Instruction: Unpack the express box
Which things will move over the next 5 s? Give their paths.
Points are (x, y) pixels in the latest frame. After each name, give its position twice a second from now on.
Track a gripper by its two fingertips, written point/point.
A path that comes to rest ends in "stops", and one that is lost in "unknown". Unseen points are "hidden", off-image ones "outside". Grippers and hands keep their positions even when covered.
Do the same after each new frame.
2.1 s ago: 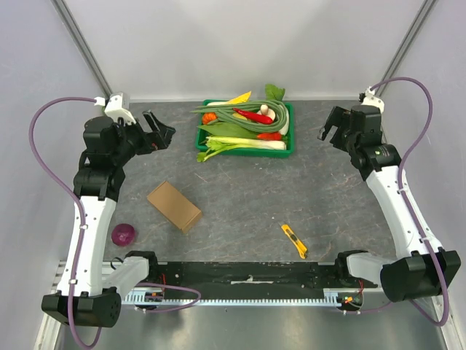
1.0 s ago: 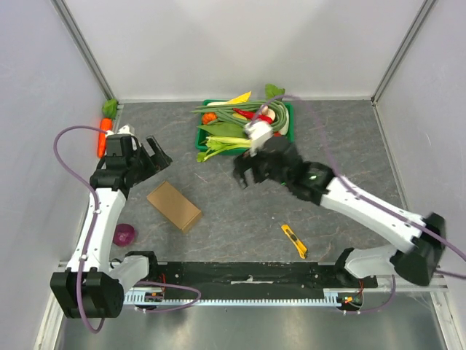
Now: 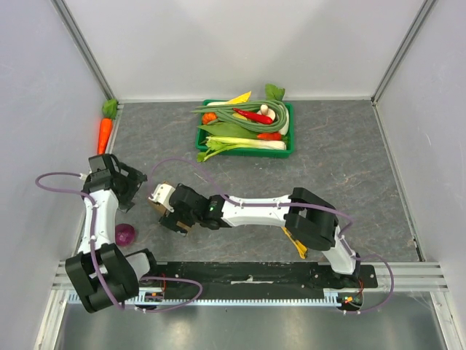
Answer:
brown cardboard box: (174, 207) (189, 207) (211, 209) (213, 211) (215, 210) (215, 204) (218, 198) (223, 194) (228, 189) (233, 187) (233, 187)
robot's left gripper: (134, 201)/(145, 180) (160, 199)/(167, 183) (174, 195)/(184, 181) (169, 198)/(180, 183) (169, 202)/(180, 187) (173, 204)/(185, 190) (188, 204)/(199, 192) (200, 193)/(210, 183) (211, 180)/(219, 171) (204, 180)/(216, 169) (175, 176)/(191, 164)
robot's right gripper: (176, 224)/(187, 202) (196, 224)/(207, 203) (214, 227)/(229, 206) (199, 214)/(215, 194) (205, 217)/(219, 198) (208, 202)/(223, 189) (210, 198)/(224, 187) (216, 190)/(229, 186) (224, 179)/(241, 175) (225, 183)/(245, 173) (222, 190)/(242, 177)

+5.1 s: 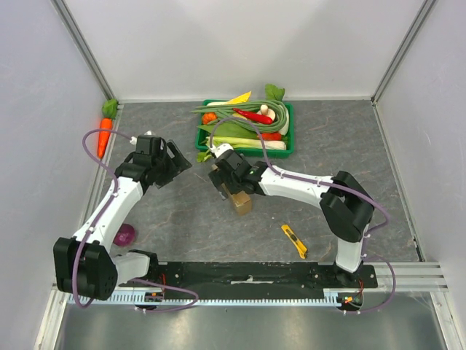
brown cardboard box: (233, 187) (223, 191) (220, 194) (222, 200) stops
yellow utility knife: (294, 241) (294, 241) (294, 241) (294, 241) (294, 241) (294, 241) (292, 240) (287, 237) (263, 211) (255, 207) (253, 207)
robot's left gripper: (173, 178)/(190, 165) (172, 184)/(189, 173) (171, 194)/(190, 181) (173, 194)/(192, 183) (185, 192)/(202, 183) (189, 189)/(204, 181) (189, 190)/(204, 182) (198, 187)/(211, 181) (221, 193)/(233, 190) (239, 192)/(249, 190) (247, 191)/(250, 190)
robot's right gripper: (224, 191)/(242, 179) (218, 192)/(230, 188) (210, 199)/(224, 199) (231, 196)/(252, 192) (276, 214)/(298, 209) (288, 233)/(307, 229) (288, 242)/(300, 238) (287, 240)/(292, 238) (260, 208)/(265, 206) (253, 206)/(258, 203) (252, 206)/(256, 203)

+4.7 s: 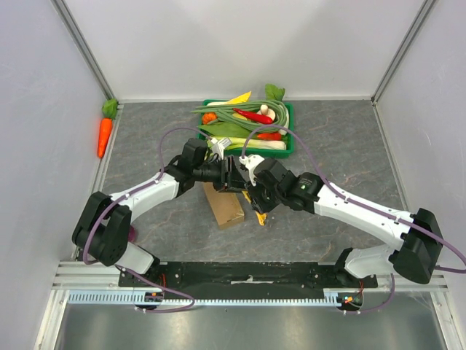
yellow utility knife: (253, 207) (253, 207) (254, 179) (254, 143) (248, 138) (244, 135) (244, 137) (245, 139) (258, 151) (259, 167) (254, 173)
robot's left gripper: (244, 191)/(251, 189) (249, 191)/(249, 191) (249, 167)/(249, 167) (233, 128)/(233, 128) (223, 125)/(223, 125) (220, 127)/(220, 127) (219, 129)/(219, 129) (217, 137)/(222, 137) (198, 163)/(215, 155) (202, 204)/(221, 196) (209, 200)/(226, 192)
robot's right gripper: (253, 207)/(257, 203) (252, 206)/(256, 203) (246, 185)/(269, 174) (245, 147)/(267, 145) (236, 137)/(247, 133) (227, 137)/(233, 135) (228, 136)/(232, 135) (233, 136)/(233, 136) (254, 144)/(254, 144) (251, 169)/(251, 168) (244, 172)/(244, 172)

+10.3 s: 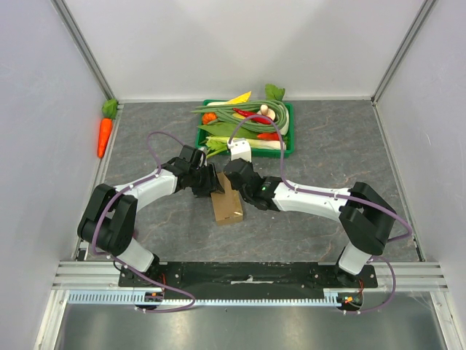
robot's right gripper: (236, 172)/(237, 172) (236, 173)/(237, 172) (236, 175)/(237, 175) (236, 177)/(236, 177) (234, 178)/(235, 178) (236, 181)/(236, 181) (238, 186)/(238, 186) (240, 193)/(241, 193) (242, 197)/(243, 197) (237, 195)/(237, 195) (233, 192)/(233, 192)

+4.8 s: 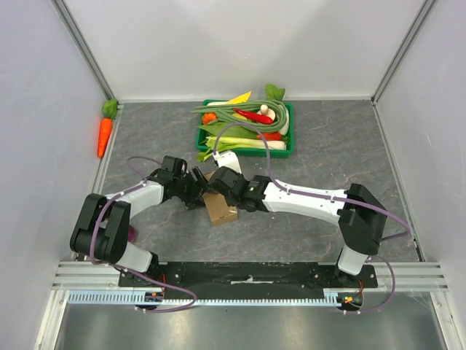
robot's right gripper: (232, 193)/(233, 193) (236, 194)/(236, 194) (240, 198)/(241, 198) (241, 200)/(241, 200) (233, 195)/(233, 194) (234, 194)/(235, 193) (237, 195)/(238, 195) (238, 198)/(238, 197) (242, 200)/(242, 200) (241, 199)/(241, 199) (241, 190)/(242, 190)

